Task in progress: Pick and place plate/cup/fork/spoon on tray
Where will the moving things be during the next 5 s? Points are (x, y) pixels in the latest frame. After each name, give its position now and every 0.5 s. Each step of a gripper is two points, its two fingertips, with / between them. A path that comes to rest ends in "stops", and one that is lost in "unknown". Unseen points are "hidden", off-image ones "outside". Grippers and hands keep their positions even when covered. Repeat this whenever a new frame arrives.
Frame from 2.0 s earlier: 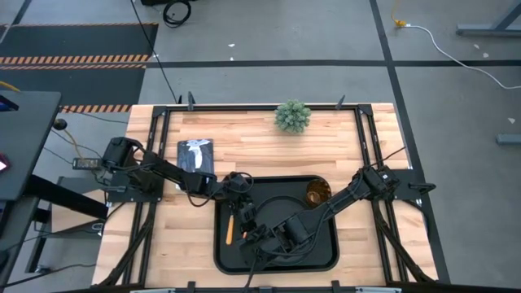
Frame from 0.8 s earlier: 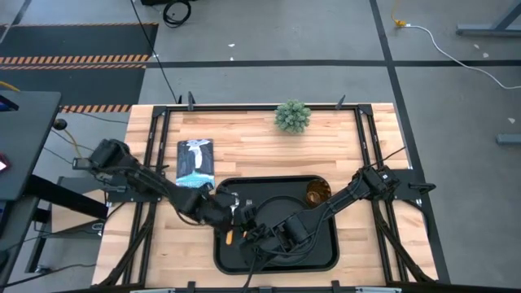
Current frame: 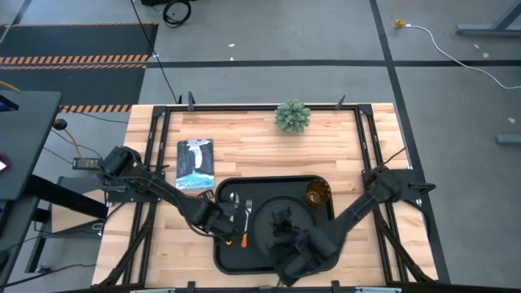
robot's left gripper: (220, 215)/(221, 218) (225, 221)/(226, 224) (230, 225)/(231, 228) (228, 210)/(229, 212) (238, 211)/(238, 214) (244, 222)/(244, 230) (252, 218)/(251, 229) (252, 217)/(252, 227) (246, 210)/(247, 219) (245, 207)/(247, 217) (238, 197)/(241, 208)
robot's right gripper: (273, 232)/(270, 224) (288, 215)/(288, 206) (288, 214)/(289, 205) (288, 214)/(289, 205) (289, 215)/(289, 206) (289, 216)/(289, 207) (288, 217)/(288, 208) (287, 218)/(287, 209) (287, 218)/(287, 209) (286, 219)/(286, 210) (288, 212)/(288, 203)

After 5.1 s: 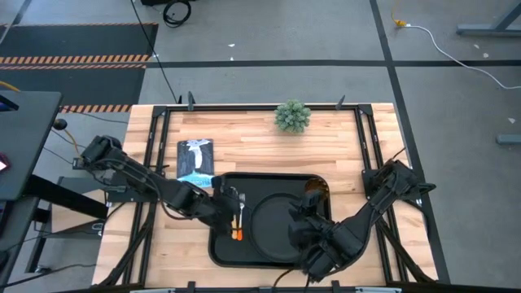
robot's left gripper: (239, 198)/(240, 208) (244, 211)/(243, 218) (231, 202)/(231, 202) (218, 183)/(218, 183) (209, 175)/(209, 175) (203, 168)/(203, 168) (201, 156)/(202, 157) (196, 155)/(196, 155) (193, 155)/(193, 155) (196, 158)/(196, 158) (199, 161)/(199, 161)
robot's right gripper: (289, 209)/(290, 201) (289, 207)/(290, 200) (275, 186)/(276, 179) (278, 166)/(279, 158) (283, 157)/(283, 150) (297, 150)/(298, 144) (302, 149)/(302, 142) (311, 146)/(311, 140) (317, 141)/(318, 136) (320, 142)/(321, 137) (319, 146)/(319, 141)

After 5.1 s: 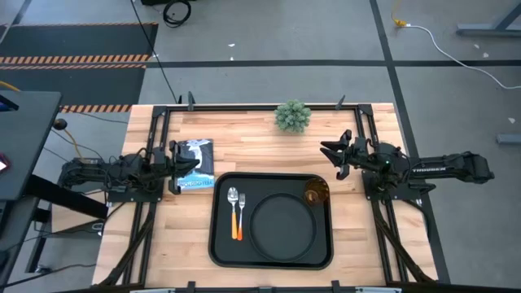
robot's left gripper: (199, 161)/(199, 161) (200, 162)/(200, 163) (202, 167)/(202, 167) stops

